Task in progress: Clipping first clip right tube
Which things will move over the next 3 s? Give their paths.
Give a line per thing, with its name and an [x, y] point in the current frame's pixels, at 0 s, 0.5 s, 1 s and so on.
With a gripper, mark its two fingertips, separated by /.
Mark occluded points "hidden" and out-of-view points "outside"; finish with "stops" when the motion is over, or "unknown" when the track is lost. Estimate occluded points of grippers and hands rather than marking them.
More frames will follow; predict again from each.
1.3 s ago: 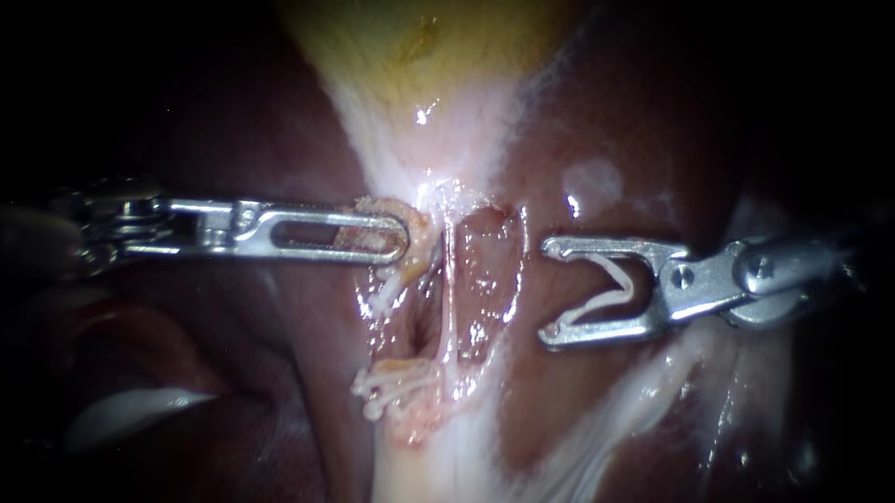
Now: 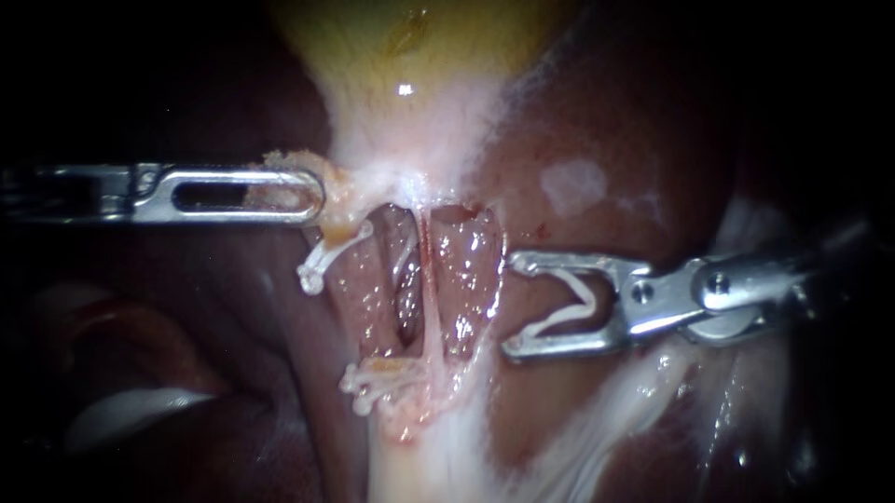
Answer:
white surgical clip: [557, 303] [488, 304] [451, 325] [442, 347] [437, 363] stops
right gripper: [509, 260]/[503, 349] [448, 270]/[436, 346] [406, 296]/[399, 370] [393, 323]/[394, 391] [386, 346]/[391, 400] [381, 354]/[380, 372] [383, 356]/[383, 374]

